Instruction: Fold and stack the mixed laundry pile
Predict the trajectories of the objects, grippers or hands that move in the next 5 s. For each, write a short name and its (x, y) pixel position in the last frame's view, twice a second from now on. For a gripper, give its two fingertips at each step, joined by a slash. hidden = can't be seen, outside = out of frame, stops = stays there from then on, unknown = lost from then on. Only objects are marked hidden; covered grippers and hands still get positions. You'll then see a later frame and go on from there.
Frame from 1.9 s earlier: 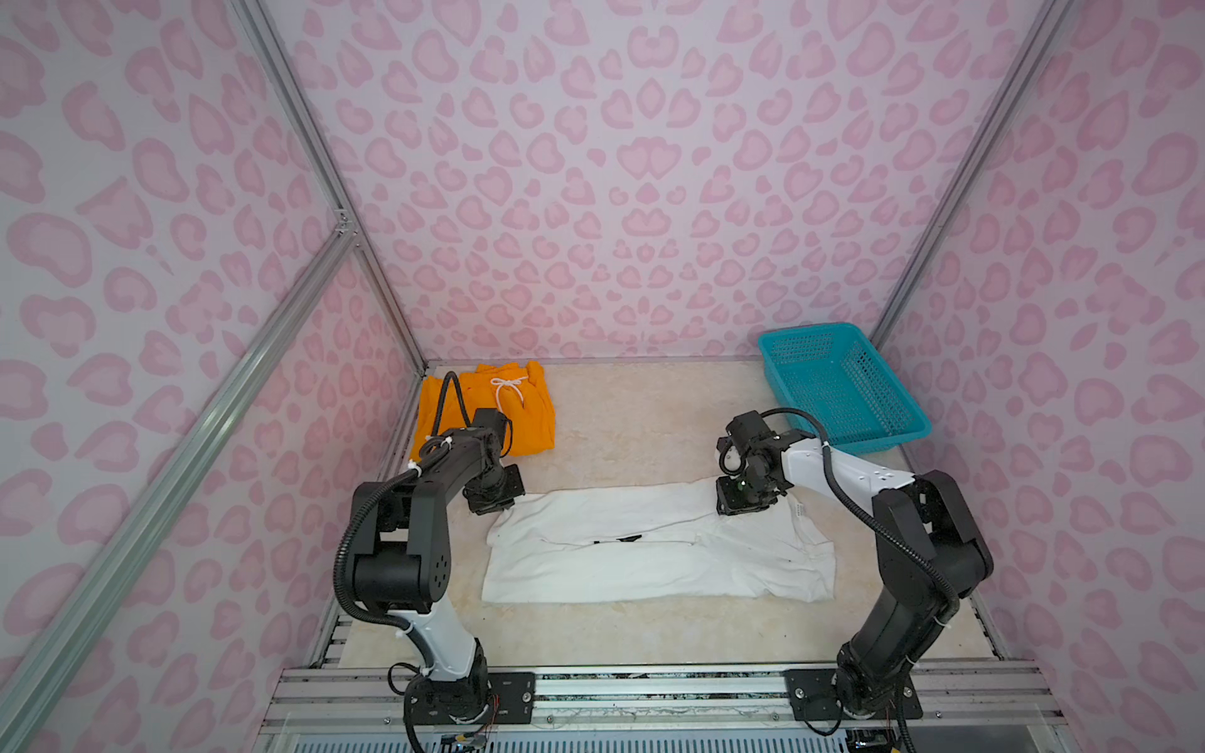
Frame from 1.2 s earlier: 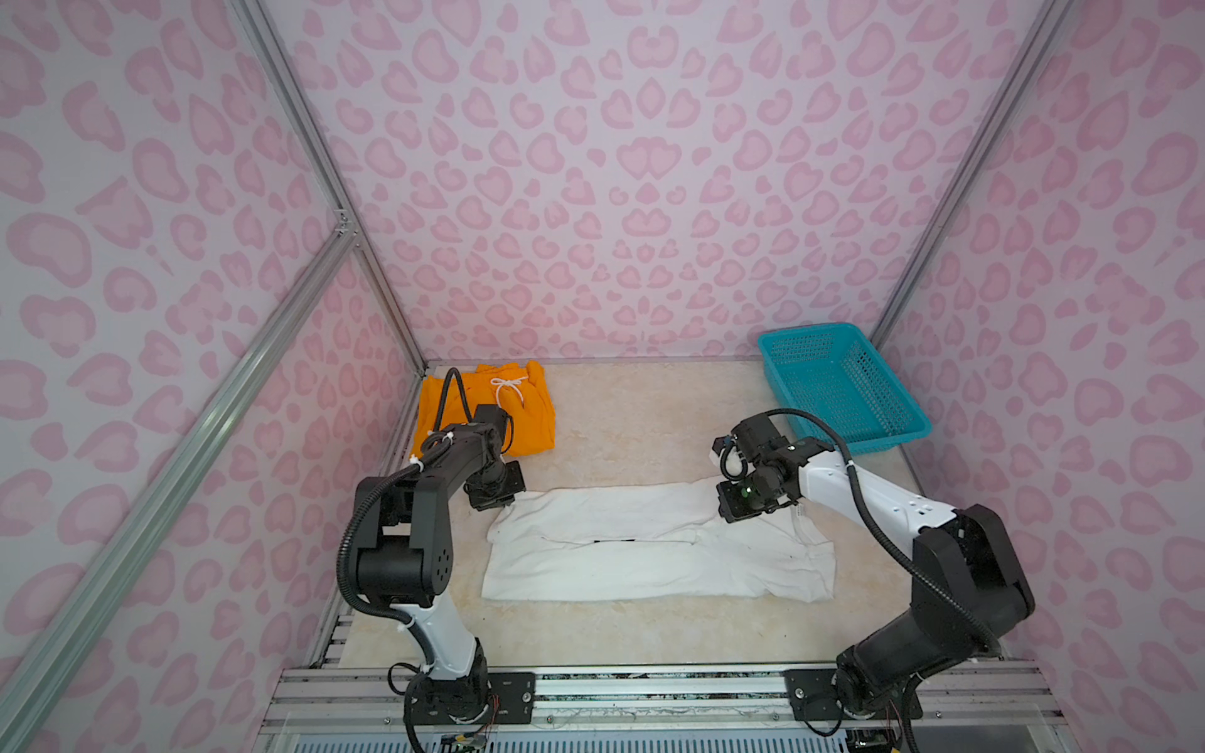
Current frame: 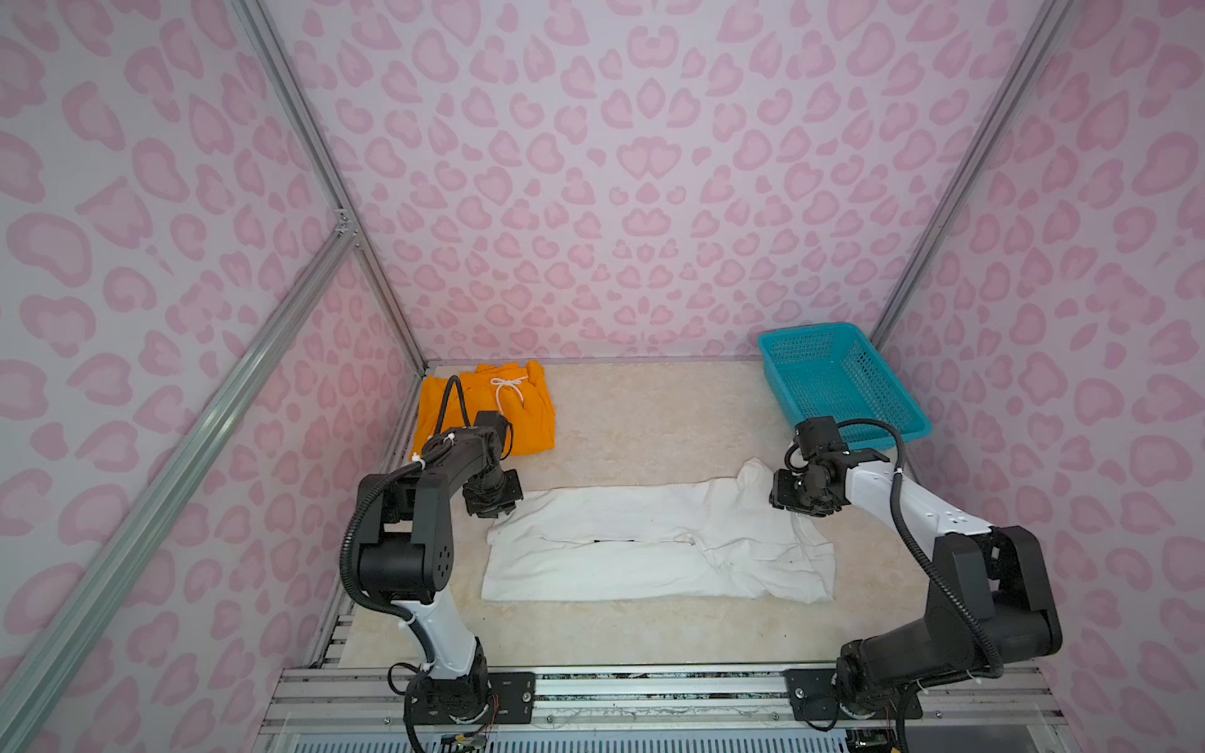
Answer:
robot's left gripper: (498, 515)/(508, 512) (502, 515)/(503, 514) (502, 507)/(502, 507) (506, 491)/(506, 491) (506, 498)/(506, 497) (505, 498)/(505, 498) (497, 503)/(515, 496) (484, 528)/(505, 519) (484, 538)/(505, 527) (490, 565)/(497, 561) (483, 561)/(486, 560)
robot's right gripper: (771, 499)/(794, 504) (778, 490)/(780, 491) (781, 470)/(782, 470) (775, 461)/(790, 464) (768, 482)/(782, 486) (780, 462)/(781, 462) (778, 465)/(794, 467) (780, 509)/(801, 512) (739, 516)/(756, 517) (717, 511)/(731, 512) (715, 514)/(728, 515)

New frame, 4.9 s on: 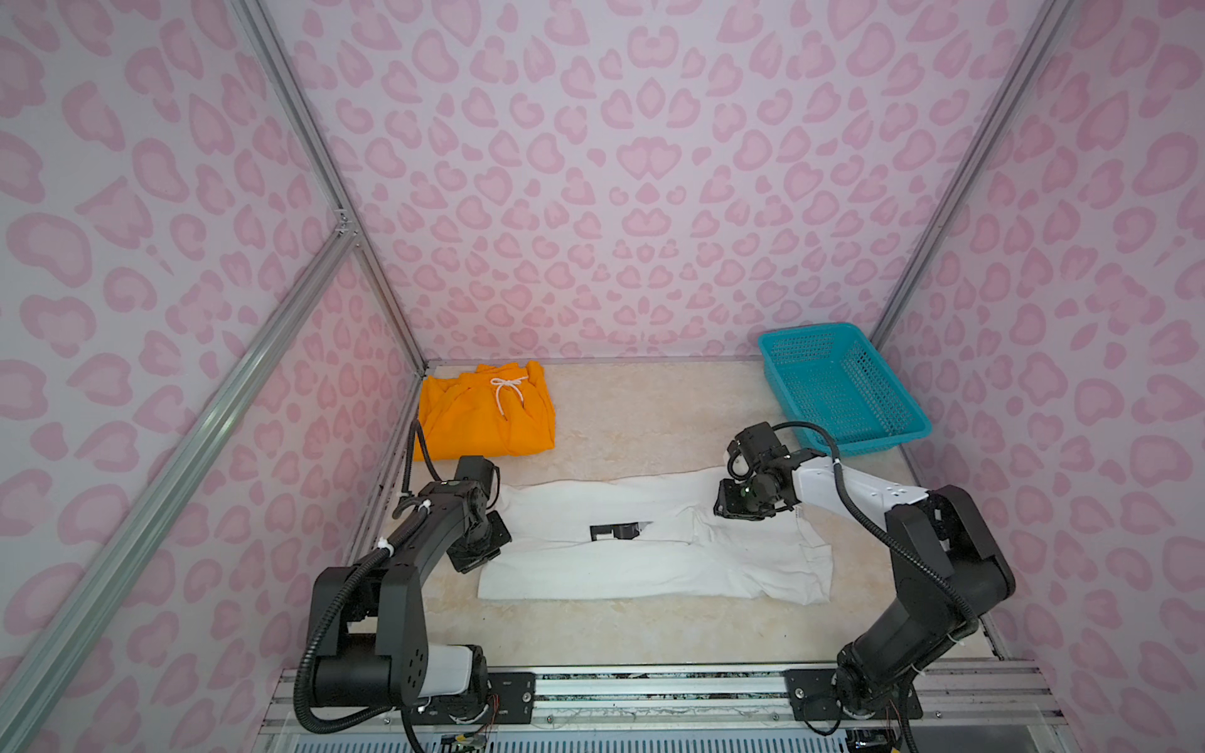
white t-shirt: (661, 535) (657, 533) (648, 516) (640, 504) (637, 494) (643, 488) (641, 491) (640, 494) (662, 501) (685, 506) (685, 506)
robot's left gripper: (485, 559)/(488, 557) (468, 573)/(484, 564) (469, 510)/(494, 498) (506, 507)/(526, 500) (525, 525)/(543, 518) (572, 540)/(590, 536) (529, 546)/(550, 537) (491, 508)/(512, 495) (513, 522)/(541, 514) (570, 601)/(597, 599) (611, 612)/(630, 611)
robot's right gripper: (715, 512)/(728, 512) (713, 513)/(726, 514) (691, 462)/(706, 461) (739, 505)/(754, 506) (722, 444)/(735, 446) (706, 421)/(726, 420) (633, 547)/(646, 541) (598, 595)/(604, 591) (671, 603)/(679, 601) (729, 619)/(757, 617) (724, 631)/(744, 634)

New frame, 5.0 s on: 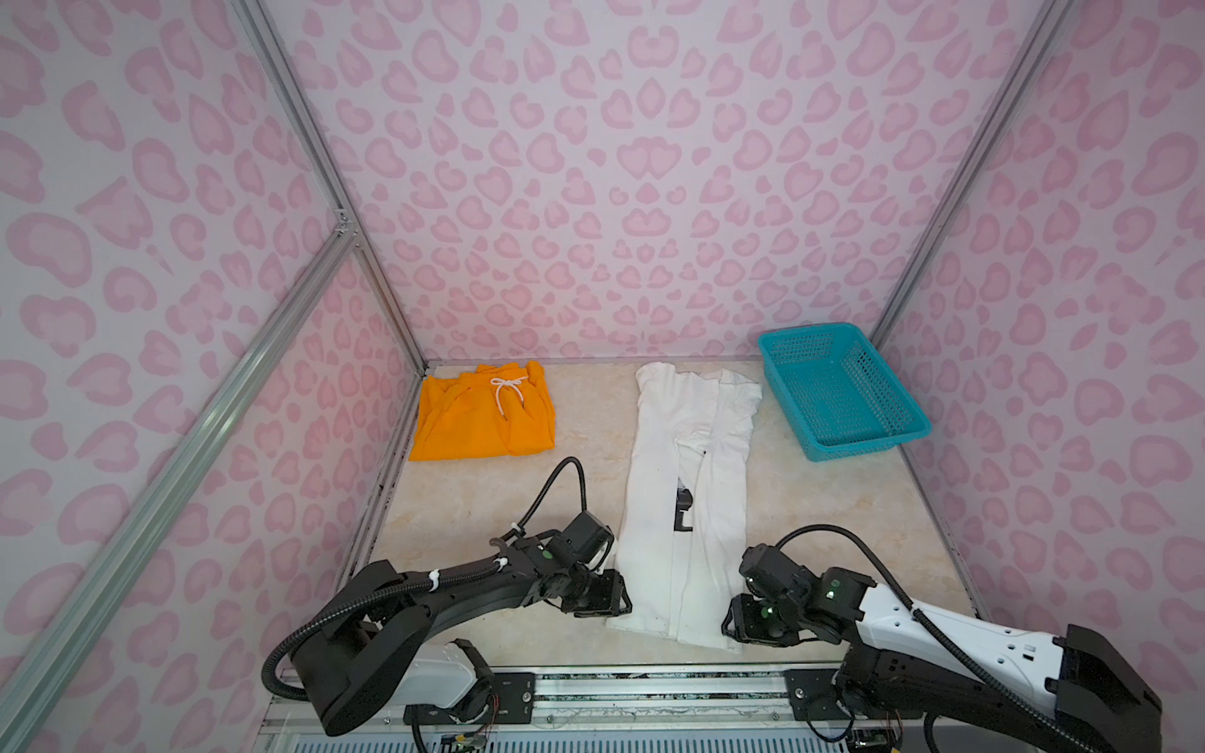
white t-shirt: (685, 506) (689, 499) (695, 462) (693, 458) (692, 455) stops
robot's left gripper: (611, 612)/(630, 611) (624, 624)/(625, 624) (642, 518)/(643, 517) (643, 467)/(644, 467) (645, 452)/(648, 451) (627, 437)/(639, 431) (628, 469)/(639, 464) (636, 465)/(644, 460) (643, 461)/(644, 461) (634, 424)/(641, 418) (611, 450)/(627, 442)
robot's right gripper: (724, 631)/(744, 634) (743, 630)/(743, 630) (763, 529)/(763, 529) (739, 464)/(739, 464) (746, 461)/(749, 462) (738, 444)/(751, 446) (739, 478)/(750, 479) (739, 465)/(742, 466) (742, 459)/(742, 459) (737, 431)/(742, 433) (748, 460)/(767, 463)

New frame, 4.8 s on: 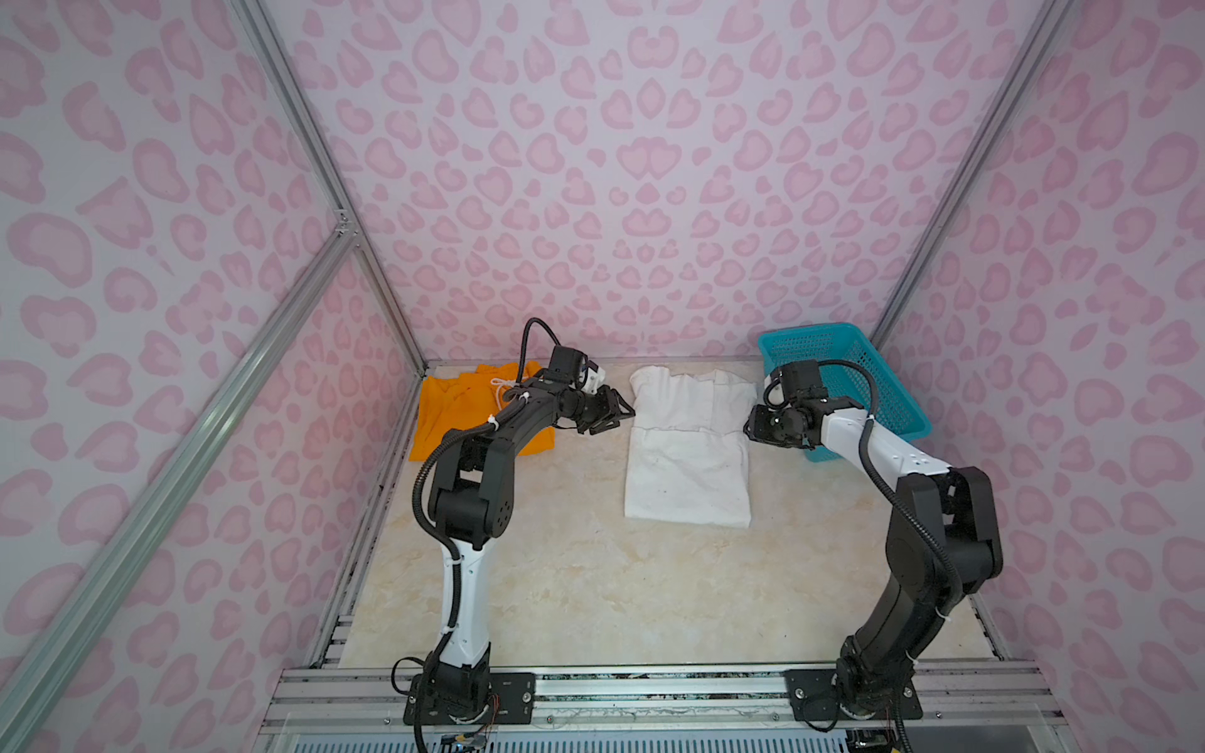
white t-shirt: (689, 448) (689, 448) (689, 448) (683, 476) (682, 497) (687, 487) (689, 476) (686, 470) stops
robot's left gripper: (621, 422)/(635, 413) (623, 500)/(639, 495) (625, 518)/(637, 514) (627, 531)/(629, 530) (635, 583)/(636, 583) (630, 479)/(631, 479) (622, 454)/(623, 454) (613, 448)/(626, 440) (592, 465)/(616, 455) (613, 487)/(632, 478) (632, 478)/(639, 475)
robot's right gripper: (745, 429)/(760, 433) (734, 508)/(754, 512) (732, 526)/(751, 531) (742, 535)/(742, 535) (759, 566)/(759, 566) (763, 464)/(763, 464) (733, 433)/(733, 433) (727, 430)/(737, 432) (743, 466)/(763, 466) (734, 485)/(751, 487) (734, 486)/(751, 489)

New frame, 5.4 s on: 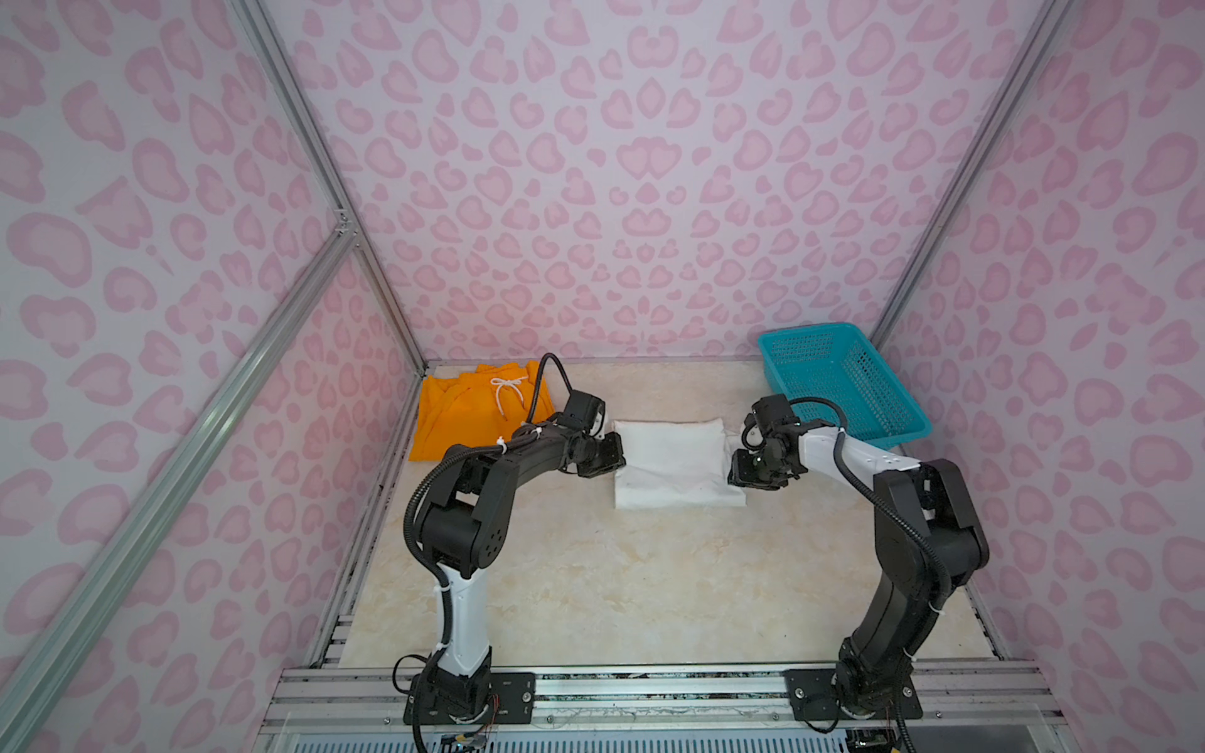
white t-shirt: (676, 463) (605, 426) (535, 390) (508, 382) (499, 387) (493, 400) stops
robot's left gripper: (623, 461)/(624, 461) (566, 381)/(568, 381) (501, 359)/(502, 358) (479, 336)/(481, 336) (455, 366)/(457, 365) (421, 385)/(444, 382) (421, 410)/(457, 401) (434, 443)/(482, 430) (457, 471)/(502, 463) stops
robot's right gripper: (730, 480)/(747, 482) (738, 452)/(757, 454) (739, 460)/(757, 461) (735, 464)/(754, 465) (733, 461)/(751, 462) (746, 454)/(766, 453) (771, 444)/(800, 443) (788, 434)/(836, 438) (807, 462)/(854, 471) (796, 456)/(843, 462) (798, 456)/(845, 462)

